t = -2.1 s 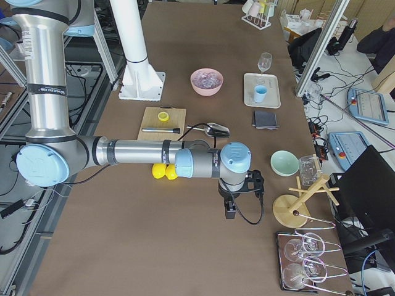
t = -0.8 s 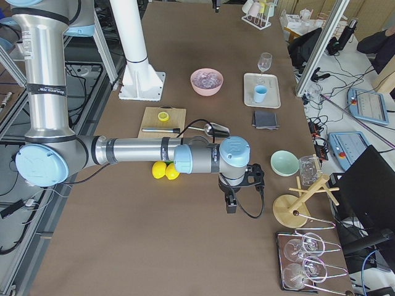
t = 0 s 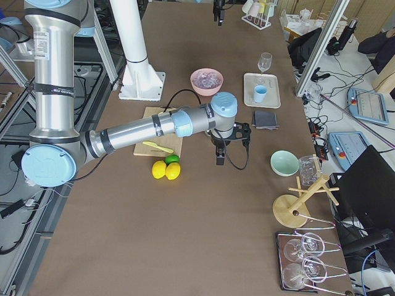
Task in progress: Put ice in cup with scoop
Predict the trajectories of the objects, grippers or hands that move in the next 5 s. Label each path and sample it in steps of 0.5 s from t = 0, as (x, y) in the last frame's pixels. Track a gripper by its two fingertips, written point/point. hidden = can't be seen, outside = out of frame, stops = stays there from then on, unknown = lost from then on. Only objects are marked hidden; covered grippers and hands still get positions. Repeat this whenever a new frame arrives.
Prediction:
metal scoop: hidden (213, 130) (213, 130) (213, 130) (213, 130) (213, 130) (213, 128) (214, 124) (224, 118) (233, 112) (229, 108)
robot's left gripper: (215, 22)/(219, 26) (213, 29)/(215, 34) (208, 39)/(208, 45) (205, 47)/(201, 53) (208, 52)/(199, 57) (211, 55)/(199, 59) (211, 56)/(199, 60) (210, 57)/(198, 61) (210, 59)/(198, 62) (203, 64)/(191, 68) (202, 67)/(190, 70)
robot's right gripper: (220, 147)/(220, 165) (209, 122)/(207, 138) (197, 117)/(195, 129) (193, 121)/(191, 132) (193, 125)/(192, 136) (192, 125)/(191, 134) (191, 128)/(190, 131) (190, 123)/(190, 126) (199, 117)/(199, 120) (208, 116)/(209, 119) (207, 117)/(209, 119)

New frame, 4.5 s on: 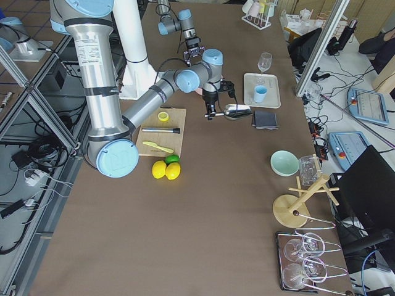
metal scoop: (233, 112) (229, 108) (224, 104) (215, 94) (205, 83) (202, 80) (200, 79) (199, 78) (199, 80) stops
robot's left gripper: (203, 64)/(191, 68) (202, 67)/(190, 70) (203, 67)/(191, 71) (208, 66)/(195, 68) (208, 66)/(196, 68) (208, 66)/(196, 69) (208, 67)/(196, 69) (208, 69)/(195, 71) (209, 71)/(196, 73) stops
robot's right gripper: (208, 116)/(209, 119) (207, 117)/(209, 119) (205, 112)/(208, 114) (201, 100)/(204, 101) (192, 87)/(195, 88) (185, 75)/(188, 76) (183, 71)/(186, 72) (185, 70)/(188, 71) (189, 74)/(192, 75) (189, 79)/(192, 80) (190, 83)/(193, 84)

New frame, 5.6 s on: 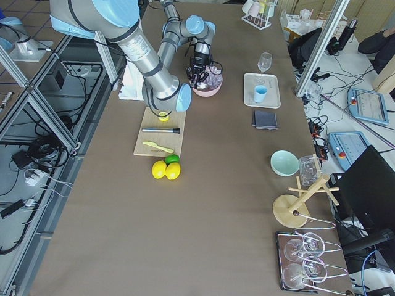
robot's right gripper: (191, 89)/(195, 90) (193, 92)/(196, 93) (193, 95)/(196, 96) (194, 95)/(197, 95) (195, 95)/(198, 95) (196, 97)/(199, 97) (196, 97)/(199, 97) (196, 99)/(199, 99) (195, 98)/(198, 98) (198, 97)/(202, 97) (202, 96)/(206, 96)

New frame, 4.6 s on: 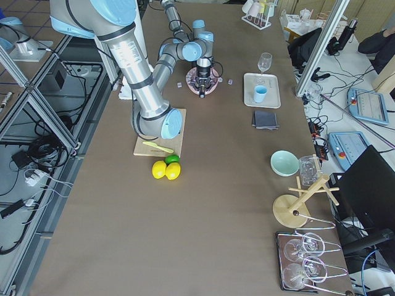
metal scoop: (202, 81) (203, 79) (204, 77) (208, 73) (213, 69) (227, 65) (241, 63) (248, 66) (254, 71) (253, 76) (252, 81)
robot's left gripper: (210, 75)/(197, 76) (209, 75)/(197, 76) (208, 74)/(196, 75) (208, 74)/(196, 75) (209, 74)/(197, 74) (212, 70)/(200, 71) (214, 66)/(202, 67) (218, 59)/(206, 60) (218, 50)/(207, 51) (219, 39)/(208, 39) (222, 29)/(211, 28)
robot's right gripper: (199, 97)/(203, 97) (203, 96)/(206, 96) (205, 94)/(209, 94) (206, 92)/(210, 92) (209, 88)/(213, 88) (215, 83)/(218, 83) (222, 82)/(224, 84) (229, 80)/(231, 82) (234, 81)/(236, 83) (239, 84)/(241, 86) (236, 86)/(237, 88)

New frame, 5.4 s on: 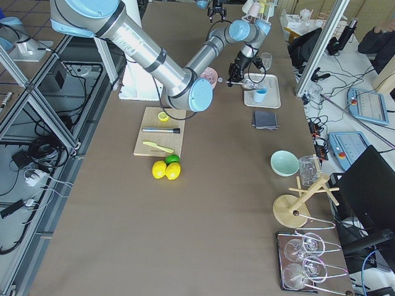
metal scoop: (251, 85) (249, 82) (248, 81) (248, 81) (248, 81) (247, 82) (240, 88) (233, 93) (227, 101) (223, 113) (218, 123)
robot's left gripper: (221, 23)/(211, 23) (220, 21)/(211, 21) (220, 20)/(210, 20) (219, 18)/(209, 18) (220, 15)/(211, 16) (220, 15)/(211, 15) (221, 14)/(212, 15) (222, 13)/(214, 15) (219, 10)/(213, 12) (215, 7)/(211, 10) (212, 5)/(209, 8)
robot's right gripper: (228, 84)/(229, 86) (224, 79)/(225, 81) (223, 78)/(225, 80) (223, 78)/(225, 80) (223, 78)/(225, 80) (223, 78)/(225, 80) (222, 78)/(224, 81) (212, 89)/(213, 91) (204, 102)/(205, 104) (200, 115)/(200, 118) (193, 121)/(193, 123)

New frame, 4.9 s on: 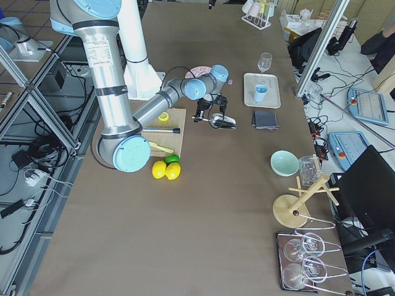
metal scoop: (219, 122) (215, 124) (212, 126) stops
robot's left gripper: (212, 5)/(209, 8) (213, 1)/(210, 5) outside/(213, 1) outside outside outside outside outside outside outside outside
robot's right gripper: (194, 120)/(194, 122) (191, 123)/(191, 125) (190, 123)/(189, 126) (189, 124)/(189, 127) (189, 124)/(189, 127) (190, 118)/(189, 127) (193, 114)/(192, 126) (202, 116)/(200, 129) (206, 141)/(207, 157) (202, 186)/(202, 206) (198, 196)/(197, 218)

